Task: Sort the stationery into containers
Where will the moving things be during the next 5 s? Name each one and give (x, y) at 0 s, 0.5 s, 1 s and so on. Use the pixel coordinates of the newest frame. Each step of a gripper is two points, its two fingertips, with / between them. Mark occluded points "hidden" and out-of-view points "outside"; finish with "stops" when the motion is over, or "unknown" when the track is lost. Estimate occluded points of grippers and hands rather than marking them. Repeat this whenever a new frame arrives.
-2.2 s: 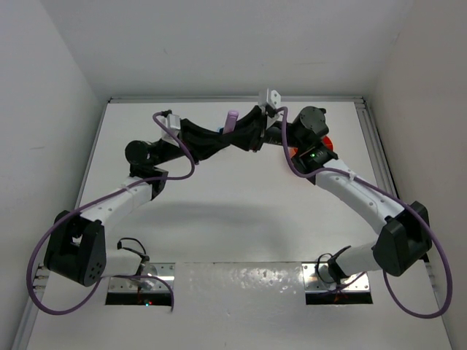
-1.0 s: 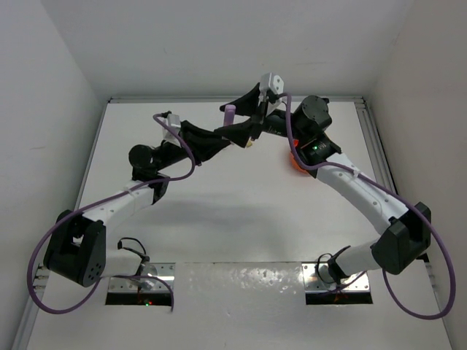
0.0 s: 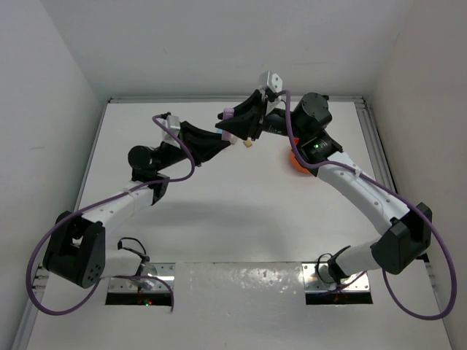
purple highlighter: (228, 125) (228, 125) (227, 129) (225, 131) (224, 130) (223, 128) (223, 128) (223, 128) (225, 130) (228, 133) (229, 135)
robot's right gripper: (217, 121)/(218, 116) (217, 123)/(218, 117) (216, 131)/(217, 126) (214, 133)/(215, 128) (211, 143)/(214, 124) (221, 130)/(226, 108) (216, 121)/(219, 109) (217, 120)/(218, 115) (219, 123)/(219, 118) (223, 128)/(223, 123) (223, 130)/(223, 125)

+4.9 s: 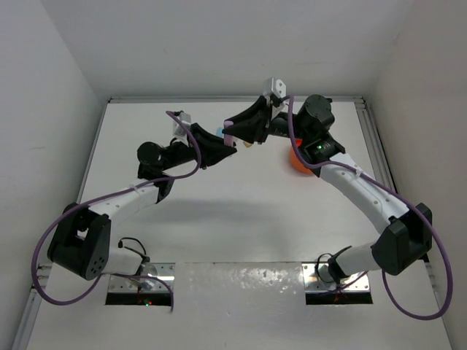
purple highlighter: (228, 134) (229, 138) (231, 141) (232, 142) (233, 143) (233, 143) (232, 143) (231, 143) (230, 144) (229, 146) (231, 149)
robot's left gripper: (235, 143)/(236, 146) (236, 146)/(237, 149) (238, 149)/(239, 152) (239, 150)/(239, 153) (240, 151)/(240, 154) (240, 152)/(241, 155) (240, 152)/(241, 155) (240, 152)/(241, 155) (240, 152)/(241, 155) stops
robot's right gripper: (223, 130)/(223, 125) (223, 134)/(224, 129) (227, 137)/(227, 133) (226, 138)/(228, 134) (227, 140)/(228, 135) (227, 140)/(229, 135) (226, 140)/(227, 136) (225, 140)/(227, 135) (223, 141)/(225, 136) (221, 143)/(223, 139) (223, 146)/(224, 141)

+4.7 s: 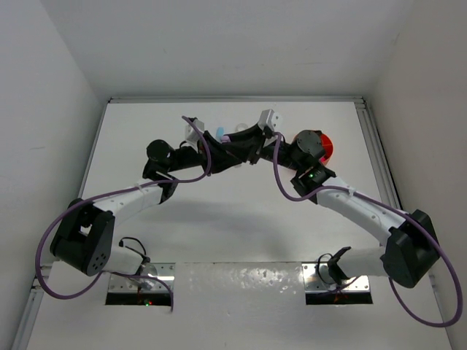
purple highlighter: (229, 147) (232, 150) (234, 151) (234, 152) (234, 150) (233, 148) (232, 147) (229, 142) (223, 136) (226, 137) (229, 140)
robot's left gripper: (240, 154)/(241, 157) (241, 157)/(241, 160) (240, 158)/(240, 161) (239, 158)/(240, 162) (239, 157)/(239, 160) (239, 154)/(239, 158) (240, 154)/(240, 158) (237, 150)/(238, 154) (233, 137)/(233, 142) (235, 137)/(236, 142) (238, 142)/(239, 147)
robot's right gripper: (220, 145)/(222, 141) (227, 147)/(229, 143) (232, 150)/(233, 145) (232, 152)/(234, 148) (231, 153)/(233, 149) (232, 155)/(233, 152) (232, 153)/(233, 150) (237, 152)/(241, 143) (242, 173)/(250, 153) (236, 156)/(243, 129) (225, 148)/(229, 123)

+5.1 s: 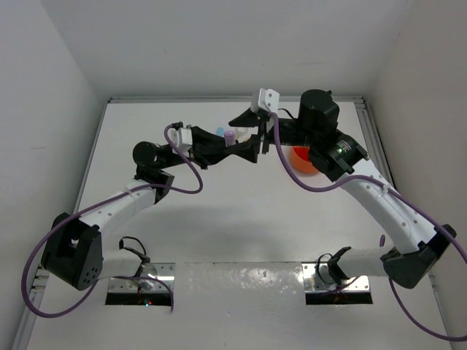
purple highlighter: (230, 141) (230, 141) (228, 144) (228, 146) (227, 147) (225, 146) (223, 143) (224, 141) (221, 137) stops
robot's left gripper: (239, 143)/(239, 147) (239, 143)/(239, 148) (237, 148)/(237, 152) (234, 154)/(234, 158) (231, 153)/(232, 157) (229, 150)/(230, 153) (228, 149)/(229, 152) (230, 149)/(230, 152) (226, 141)/(227, 145) stops
robot's right gripper: (224, 147)/(228, 124) (222, 139)/(223, 134) (222, 144)/(223, 138) (223, 149)/(224, 144) (221, 149)/(223, 144) (219, 146)/(220, 141) (217, 144)/(218, 140) (218, 148)/(226, 128) (230, 157)/(235, 137) (221, 150)/(227, 128) (216, 144)/(218, 134)

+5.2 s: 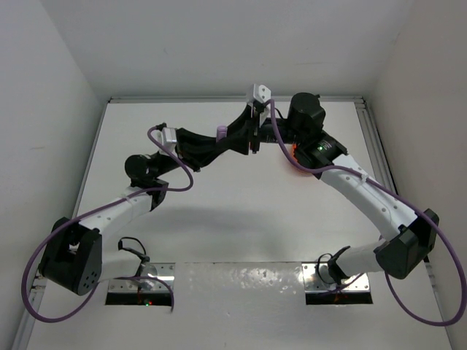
purple highlighter: (221, 137) (221, 137) (236, 132) (293, 123) hidden hidden hidden hidden hidden hidden hidden
robot's left gripper: (227, 141)/(228, 145) (227, 140)/(228, 144) (221, 126)/(232, 154) (208, 124)/(227, 143) (206, 122)/(226, 135) (205, 111)/(225, 122) (204, 110)/(224, 120) stops
robot's right gripper: (216, 142)/(217, 135) (217, 140)/(218, 135) (227, 136)/(229, 131) (289, 115)/(294, 113) (324, 113)/(329, 113) (331, 136)/(335, 137) (332, 135)/(336, 136) (330, 138)/(334, 139) (328, 142)/(332, 143) (327, 146)/(331, 147) (324, 145)/(332, 148)

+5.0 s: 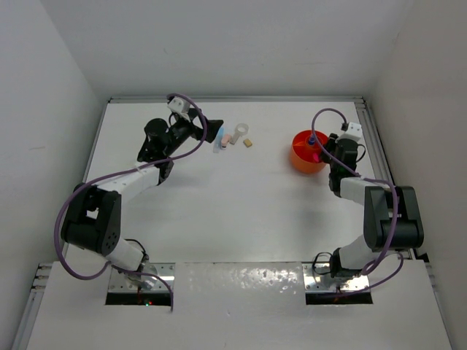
light blue highlighter: (218, 139) (218, 139) (218, 139) hidden hidden hidden hidden (209, 104) (223, 93) (234, 100) (255, 105)
robot's left gripper: (201, 110)/(222, 120) (201, 108)/(222, 119) (206, 116)/(209, 117) (211, 125)/(215, 126) (213, 135)/(219, 137) (212, 140)/(222, 145) (212, 142)/(216, 144) (204, 116)/(208, 119) (230, 106)/(233, 110) (236, 109)/(239, 114) (231, 99)/(248, 122)
robot's right gripper: (324, 146)/(332, 148) (324, 141)/(337, 144) (330, 139)/(341, 142) (327, 128)/(338, 129) (317, 131)/(330, 130) (316, 136)/(329, 135) (318, 135)/(331, 135) (299, 127)/(312, 123) (245, 105)/(259, 97) (237, 101)/(245, 98) (241, 98)/(244, 96)

